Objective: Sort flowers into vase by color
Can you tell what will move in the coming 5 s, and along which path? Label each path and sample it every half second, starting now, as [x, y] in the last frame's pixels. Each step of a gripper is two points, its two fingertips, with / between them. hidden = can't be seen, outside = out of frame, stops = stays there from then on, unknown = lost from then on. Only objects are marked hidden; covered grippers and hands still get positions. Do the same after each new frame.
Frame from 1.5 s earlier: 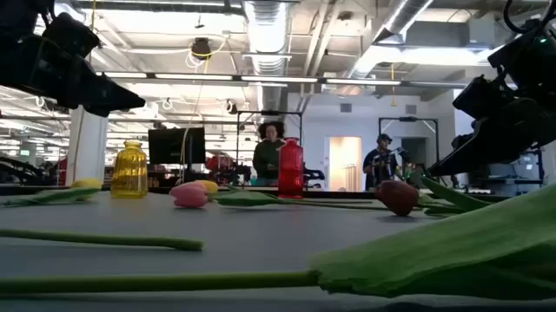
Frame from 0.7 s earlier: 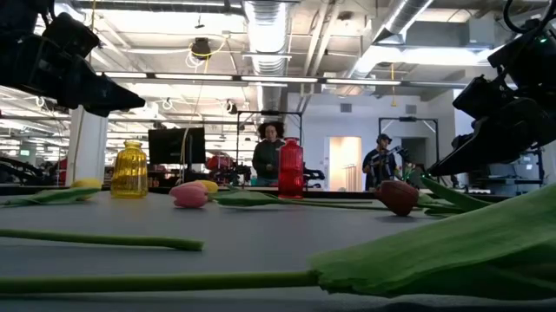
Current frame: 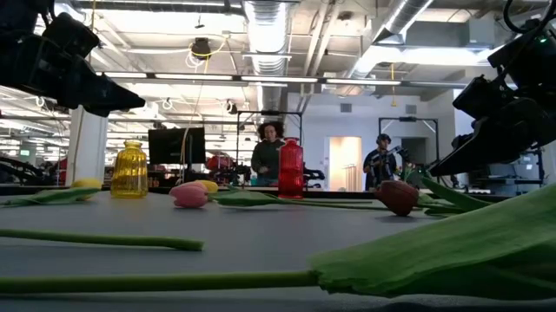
robot's left gripper: [143, 106]/[137, 103] [143, 106]/[137, 102] [141, 107]/[136, 100] [146, 103]/[144, 94] [163, 77]/[159, 68] [197, 65]/[195, 59] [253, 73]/[254, 71] [262, 98]/[263, 98] [261, 101]/[262, 101] [260, 102]/[261, 102] [259, 104]/[260, 105]
robot's right gripper: [441, 171]/[432, 176] [441, 171]/[432, 176] [441, 171]/[432, 176] [435, 160]/[425, 165] [418, 43]/[401, 61] [414, 18]/[396, 37] [472, 85]/[438, 90] [551, 139]/[520, 149] outside outside outside

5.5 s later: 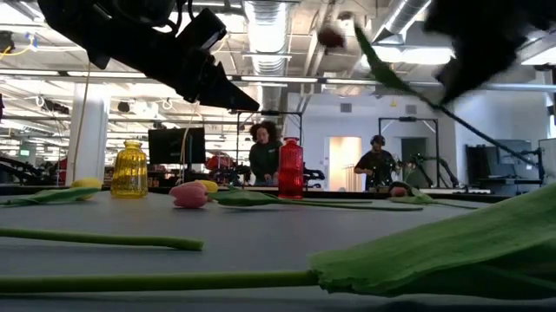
dark red tulip: [407, 87] [374, 77] [341, 68] [308, 59] [304, 72] [304, 100] [318, 124] [381, 163] [443, 202] stops
red glass vase: [291, 169] [291, 169] [291, 169] [291, 169] [291, 169] [291, 169] [292, 171] [300, 178] [307, 186] stops
robot's left gripper: [258, 108]/[259, 109] [258, 108]/[259, 109] [245, 119]/[248, 119] [241, 131]/[243, 130] [241, 132]/[242, 130] [241, 132]/[243, 130] [241, 132]/[243, 130] [239, 136]/[241, 134] [237, 139]/[239, 138] [237, 139]/[239, 138] [244, 129]/[244, 127]
robot's right gripper: [428, 104]/[428, 104] [327, 15]/[327, 15] [306, 63]/[306, 63] [299, 78]/[299, 78] [296, 88]/[296, 89] [296, 112]/[297, 114] [298, 133]/[300, 137] [317, 147]/[320, 155] [357, 158]/[360, 167] [353, 156]/[355, 166] [360, 158]/[360, 167]

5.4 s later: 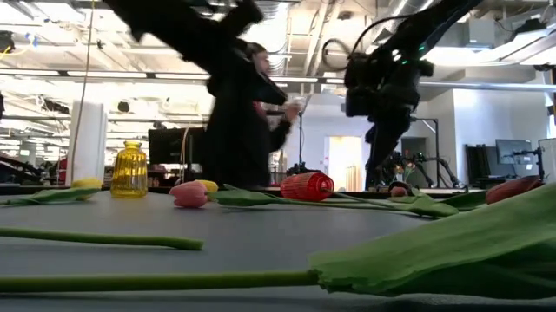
robot's left gripper: [288, 102]/[288, 107] [301, 138]/[299, 143] [298, 146]/[292, 153] [288, 145]/[285, 147] [300, 153]/[292, 161] [300, 137]/[293, 142] [296, 128]/[293, 141] [308, 137]/[297, 147] [313, 161]/[300, 165] [312, 181]/[297, 185] [303, 190]/[289, 193]
robot's right gripper: [375, 158]/[372, 167] [381, 115]/[377, 125] [384, 110]/[378, 121] [345, 126]/[346, 136] [348, 142]/[350, 151] [349, 142]/[350, 151] [349, 142]/[350, 151] [354, 146]/[355, 155] [358, 149]/[359, 158] [363, 153]/[362, 161] [367, 157]/[368, 166]

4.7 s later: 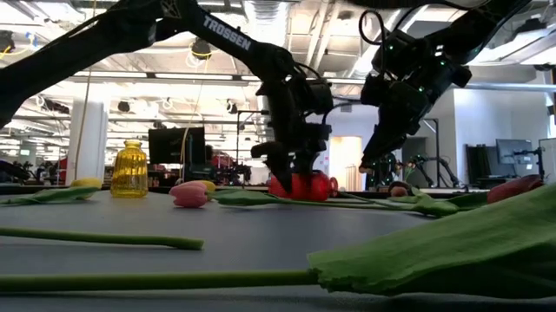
red glass vase: [301, 186] [300, 186] [301, 186] [301, 184] [307, 146] [327, 117] [344, 104] [342, 87] [300, 77] [293, 101] [294, 135]
robot's left gripper: [306, 189]/[289, 193] [303, 189]/[289, 193] [304, 189]/[291, 193] [302, 183]/[295, 184] [308, 150]/[303, 141] [326, 122]/[322, 110] [345, 105]/[351, 97] [342, 88]/[352, 83] [298, 76]/[311, 69] [290, 112]/[304, 107] [291, 139]/[305, 137]
robot's right gripper: [364, 154]/[363, 162] [368, 163]/[374, 171] [373, 170]/[378, 175] [378, 174]/[383, 178] [375, 148]/[377, 153] [373, 132]/[374, 137] [374, 130]/[375, 135] [373, 128]/[372, 133] [369, 121]/[367, 126] [354, 111]/[353, 116] [323, 91]/[327, 98]

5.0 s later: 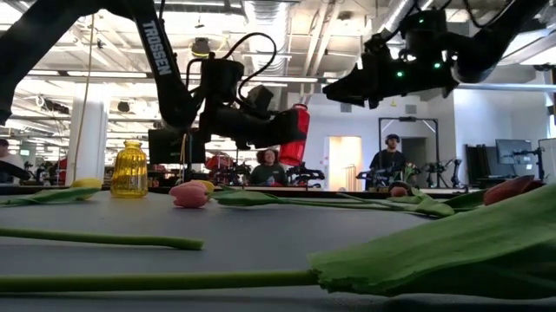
red glass vase: [294, 135] [296, 137] [295, 140] [296, 141] [300, 140] [306, 137] [305, 136] [305, 137] [306, 137] [307, 137] [298, 141]
robot's left gripper: [291, 139]/[305, 137] [294, 139]/[307, 138] [293, 140]/[307, 140] [293, 143]/[306, 143] [297, 141]/[310, 143] [303, 137]/[316, 141] [301, 136]/[314, 140] [301, 137]/[314, 140] [297, 137]/[311, 142] [273, 136]/[286, 140] [241, 97]/[253, 101]
robot's right gripper: [323, 91]/[327, 98] [305, 93]/[308, 104] [297, 101]/[301, 112] [310, 105]/[313, 112] [310, 103]/[311, 113] [310, 103]/[311, 114] [307, 103]/[309, 112] [308, 105]/[309, 111] [308, 106]/[309, 111] [308, 107]/[310, 111] [293, 116]/[295, 121]

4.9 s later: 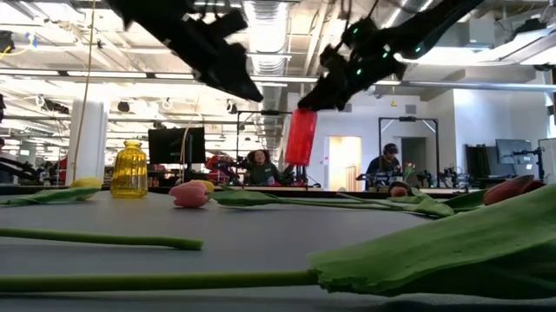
red glass vase: [301, 135] [284, 166] stops
robot's left gripper: [249, 98]/[261, 101] [231, 98]/[243, 103] [233, 99]/[244, 104] [232, 99]/[243, 104] [231, 100]/[241, 106] [231, 106]/[238, 114] [238, 99]/[245, 106] [241, 101]/[249, 106] [246, 100]/[253, 104] stops
robot's right gripper: [297, 106]/[300, 111] [275, 135]/[278, 139] [275, 139]/[279, 142] [278, 139]/[282, 144] [279, 123]/[283, 129] [321, 101]/[318, 113] [422, 123]/[398, 133] [440, 180]/[402, 181] [429, 198]/[403, 198] [413, 200]/[387, 197] [423, 207]/[400, 206]

